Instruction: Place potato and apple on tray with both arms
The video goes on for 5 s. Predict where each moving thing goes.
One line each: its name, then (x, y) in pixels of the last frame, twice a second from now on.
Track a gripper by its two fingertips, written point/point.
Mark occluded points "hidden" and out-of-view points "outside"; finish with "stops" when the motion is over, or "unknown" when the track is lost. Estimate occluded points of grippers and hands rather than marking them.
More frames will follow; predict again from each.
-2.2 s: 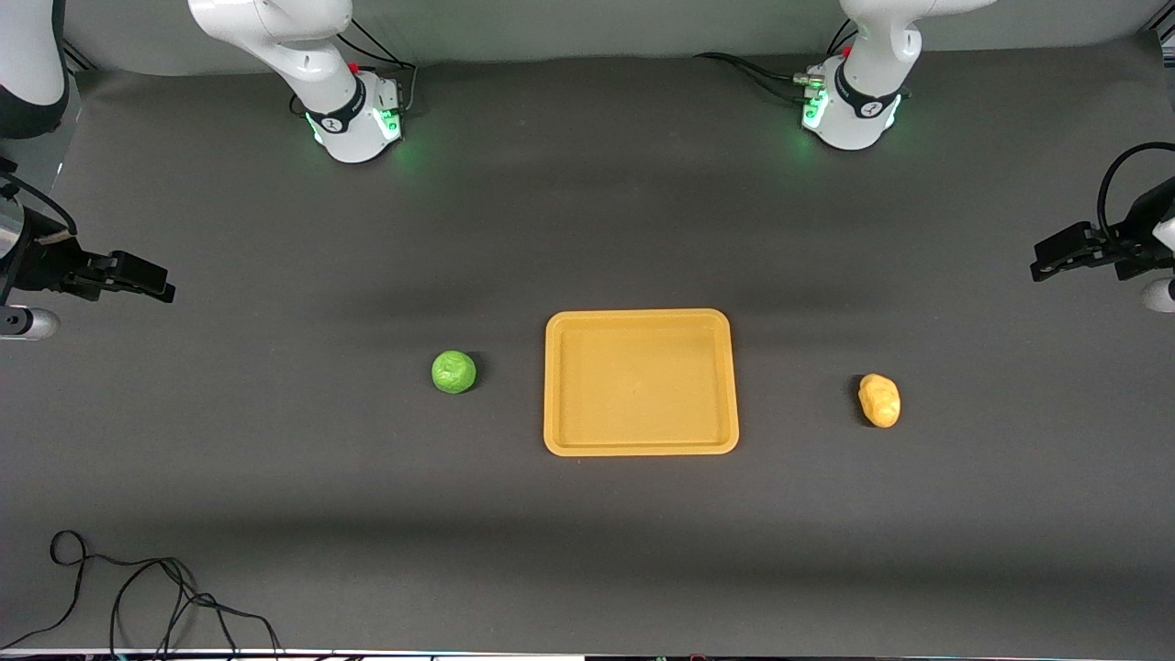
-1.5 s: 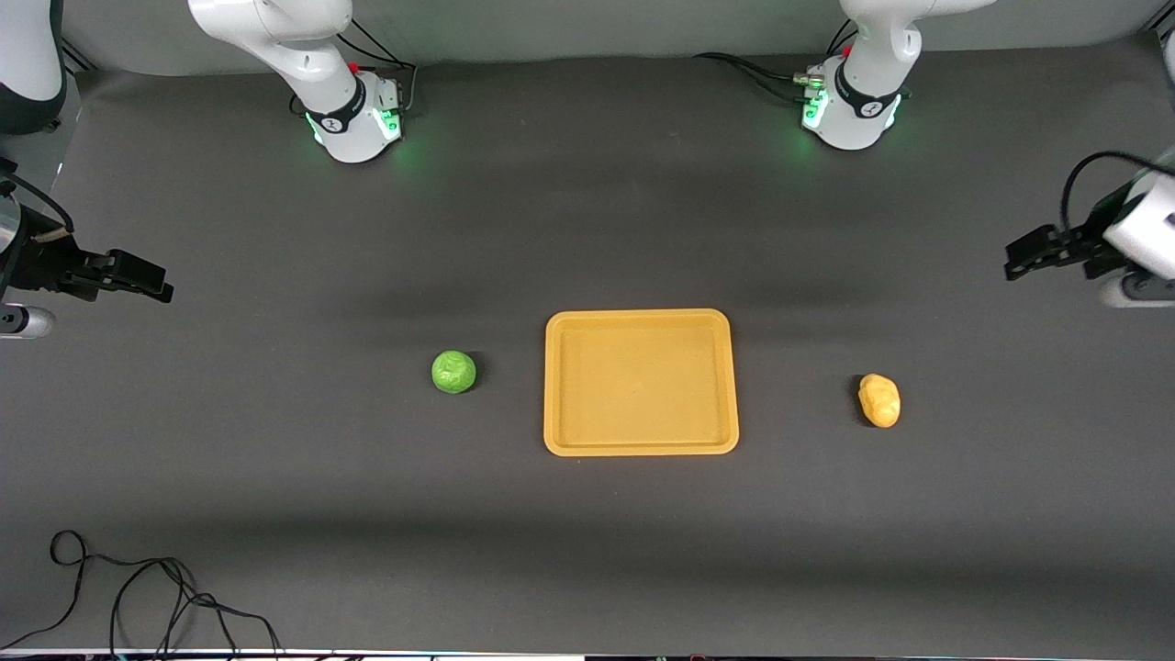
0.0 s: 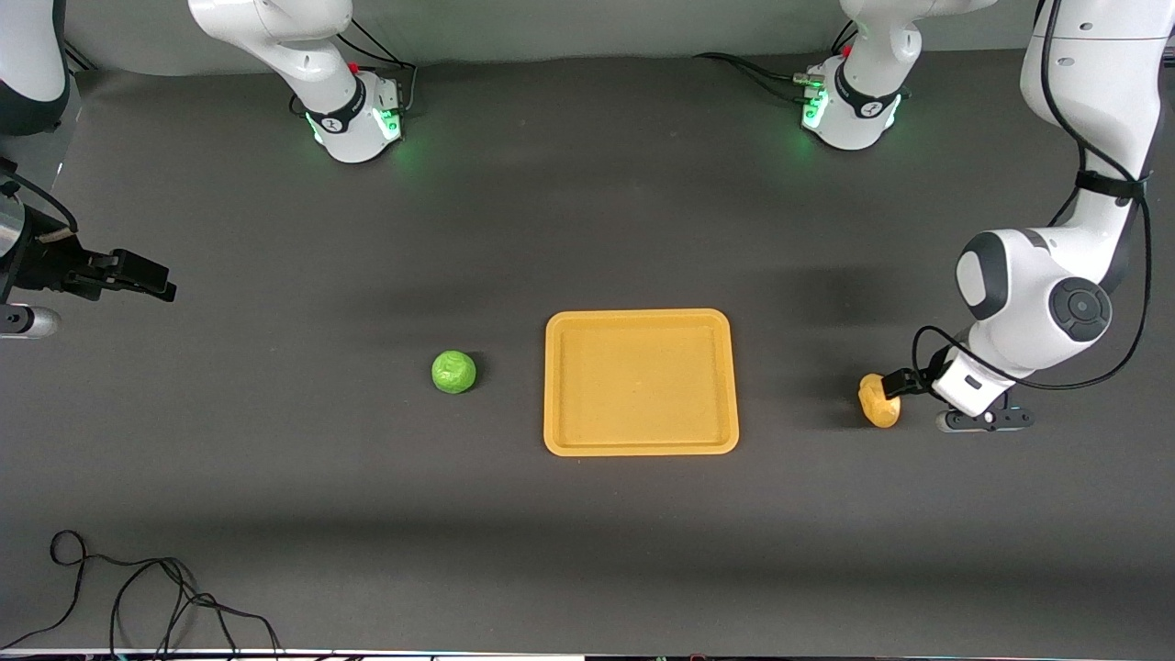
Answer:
yellow potato: (879, 400) (879, 400) (877, 400) (794, 389) (706, 380) stops
robot's left gripper: (889, 394)/(939, 392) (860, 399)/(905, 397) (861, 401)/(891, 398) (773, 387)/(804, 379) (680, 375)/(709, 370) (682, 386)/(720, 379) (690, 380)/(737, 369) (819, 383)/(874, 370) (948, 329)/(1013, 323) (1002, 252)/(1077, 250) (1001, 258)/(1076, 258)
robot's right gripper: (103, 293)/(171, 295) (103, 293)/(171, 295) (103, 293)/(171, 295) (133, 295)/(201, 293) (280, 292)/(351, 289) (347, 323)/(413, 320) (401, 355)/(455, 351) (421, 373)/(470, 371) (428, 381)/(475, 379) (432, 379)/(471, 377) (412, 381)/(453, 380)

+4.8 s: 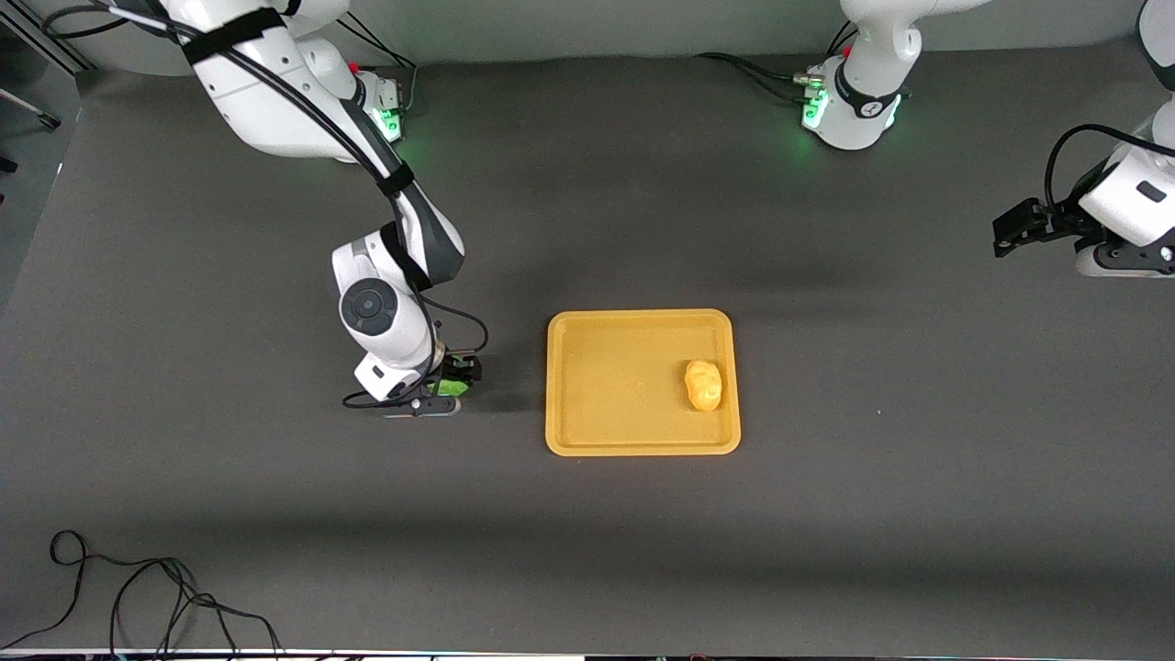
green apple: (450, 375) (424, 380) (532, 376) (615, 370) (630, 384) stops
robot's left gripper: (1000, 251)/(1075, 251) (1004, 275)/(1080, 276) (982, 282)/(1057, 287) (998, 269)/(1074, 273) (1026, 273)/(1103, 274) (1005, 272)/(1083, 277) (1003, 281)/(1080, 286) (1014, 277)/(1092, 285) (1022, 281)/(1098, 289) stops
robot's right gripper: (429, 383)/(467, 381) (400, 384)/(446, 384) (511, 377)/(558, 383) (606, 366)/(647, 373) (606, 386)/(644, 392) (607, 389)/(646, 396) (599, 384)/(648, 393) (550, 353)/(609, 366) (381, 342)/(452, 340) (186, 314)/(261, 308) (87, 300)/(159, 296)

